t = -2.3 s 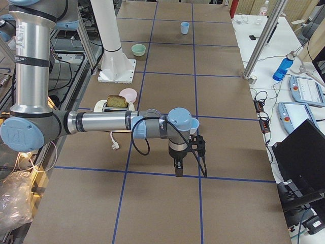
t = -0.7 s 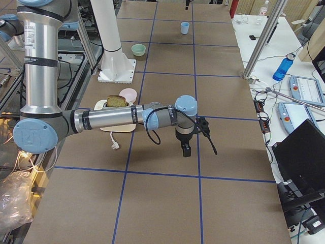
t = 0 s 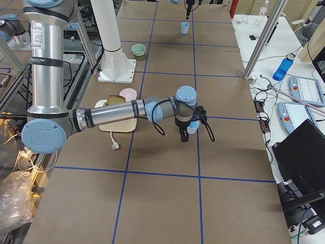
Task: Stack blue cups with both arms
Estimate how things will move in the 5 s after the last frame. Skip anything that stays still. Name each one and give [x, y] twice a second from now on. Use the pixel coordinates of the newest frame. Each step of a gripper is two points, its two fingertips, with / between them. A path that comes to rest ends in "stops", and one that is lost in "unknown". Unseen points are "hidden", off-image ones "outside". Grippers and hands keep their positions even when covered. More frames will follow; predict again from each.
light blue cup: [185, 28] [185, 28] [185, 28] [185, 28] [185, 28] [187, 28] [190, 32] [189, 42] [186, 50] [182, 57] [178, 63]
robot's left gripper: [187, 15]/[186, 19] [188, 18]/[187, 21] [187, 19]/[186, 22] [185, 22]/[184, 24] [184, 24]/[184, 25] [186, 24]/[186, 24] [188, 27]/[188, 27] [187, 38]/[187, 38] [183, 48]/[183, 48] [179, 54]/[179, 54] [176, 60]/[176, 60]
robot's right gripper: [179, 125]/[183, 140] [184, 118]/[188, 133] [188, 115]/[193, 129] [190, 113]/[195, 126] [192, 113]/[197, 125] [194, 114]/[198, 125] [194, 118]/[198, 129] [193, 121]/[197, 132] [192, 123]/[197, 134] [193, 122]/[198, 131] [194, 125]/[197, 131]

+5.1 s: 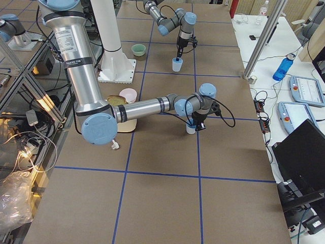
light blue cup: [191, 126] [191, 126] [191, 126] [193, 122] [195, 107] [195, 89] [188, 71] [182, 64] [177, 58] [176, 58] [176, 62]
robot's left gripper: [176, 60]/[176, 61] [176, 62]/[176, 62] [175, 63]/[175, 63] [175, 62]/[175, 64] [178, 57]/[178, 62] [183, 49]/[182, 54] [188, 39]/[186, 44] [190, 30]/[187, 35] stops
robot's right gripper: [194, 125]/[197, 131] [194, 127]/[195, 130] [195, 128]/[196, 129] [197, 125]/[197, 126] [200, 114]/[200, 115] [198, 89]/[198, 90] [189, 73]/[189, 74] [181, 62]/[181, 63] [177, 59]/[177, 60] stops

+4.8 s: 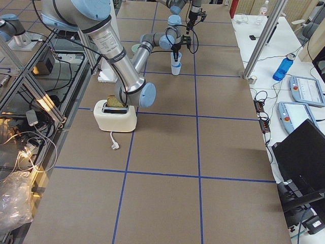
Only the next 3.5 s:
light blue cup: [176, 59] [176, 66] stops
robot's left gripper: [189, 29]/[186, 34] [189, 29]/[186, 34] [191, 28]/[187, 32] [194, 18]/[191, 22] [195, 3]/[191, 8] outside/[190, 1] outside outside
robot's right gripper: [176, 61]/[176, 62] [177, 61]/[177, 62] [181, 57]/[182, 66] [194, 69]/[195, 78] [204, 101]/[205, 112] [196, 134]/[196, 149] [186, 150]/[184, 167] [181, 150]/[179, 167]

